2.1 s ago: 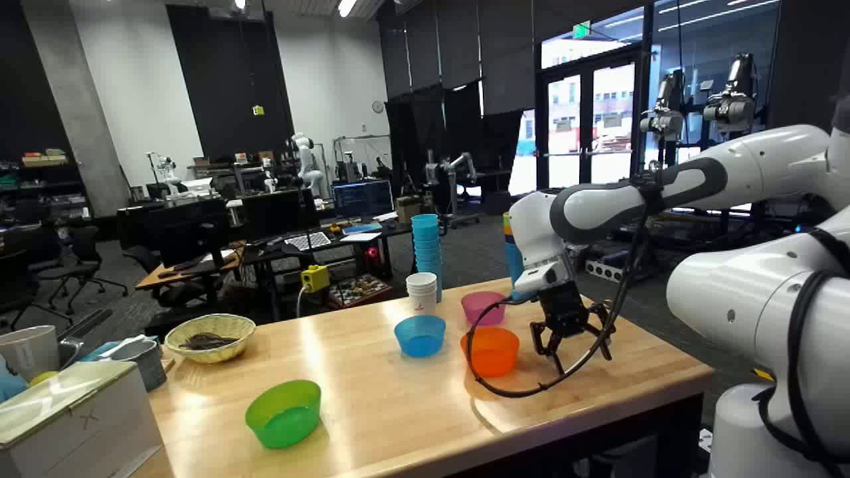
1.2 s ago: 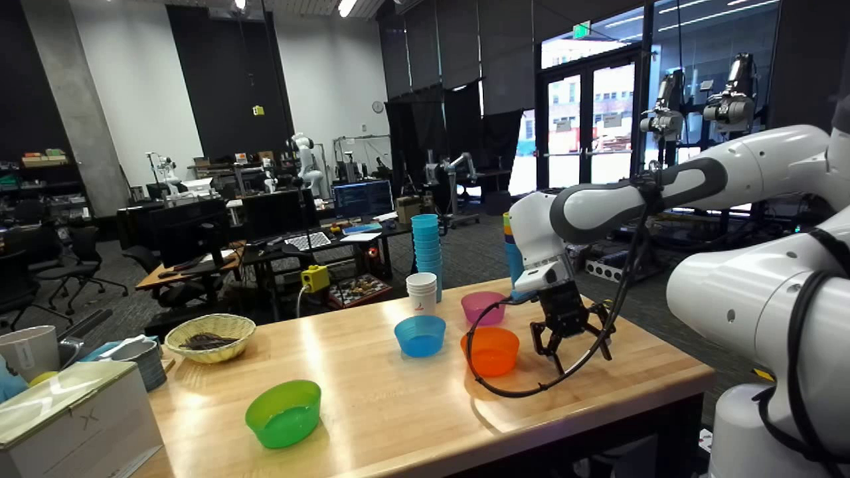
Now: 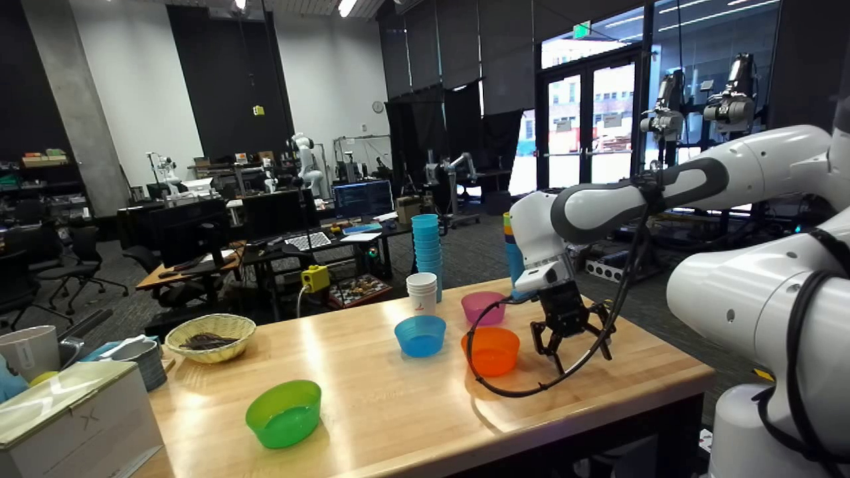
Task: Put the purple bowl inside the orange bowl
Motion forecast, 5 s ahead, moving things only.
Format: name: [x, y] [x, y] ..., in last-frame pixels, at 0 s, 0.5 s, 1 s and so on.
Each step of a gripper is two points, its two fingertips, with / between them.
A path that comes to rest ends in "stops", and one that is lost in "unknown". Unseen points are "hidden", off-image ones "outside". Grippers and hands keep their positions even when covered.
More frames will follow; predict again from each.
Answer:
gripper: [564, 375]/[607, 361] [566, 338]/[610, 331] [561, 290]/[603, 292] [548, 252]/[585, 264] [548, 235]/[582, 251] [548, 235]/[582, 251] [545, 233]/[578, 249] [521, 226]/[554, 241] [491, 242]/[527, 253] [484, 267]/[519, 276] [488, 283]/[524, 291]

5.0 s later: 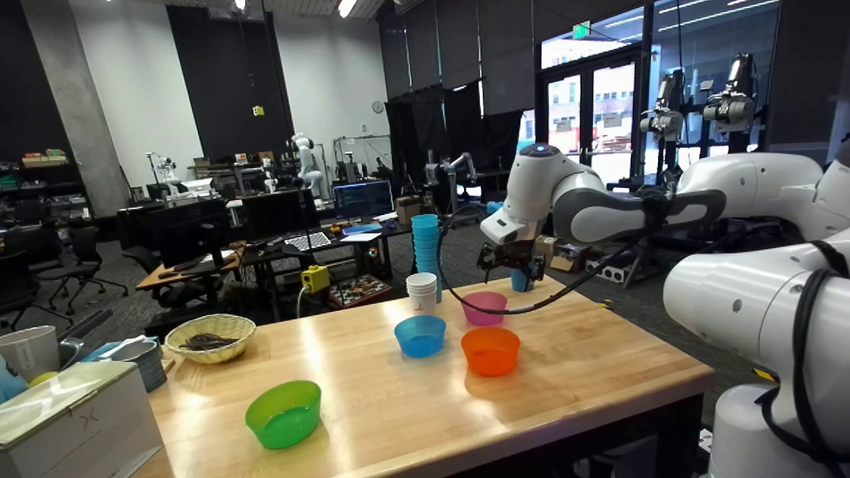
purple bowl: [483, 308] [483, 308] [483, 308] [483, 308] [483, 308] [483, 308] [483, 308] [481, 309] [480, 308] [492, 287] [496, 276]
gripper: [488, 283]/[524, 291] [484, 289]/[518, 295] [481, 284]/[515, 290] [483, 287]/[517, 294] [482, 294]/[516, 301] [482, 293]/[515, 301] [483, 304]/[516, 311] [492, 305]/[506, 308] [501, 307]/[502, 307] [514, 284]/[515, 284] [522, 266]/[522, 266]

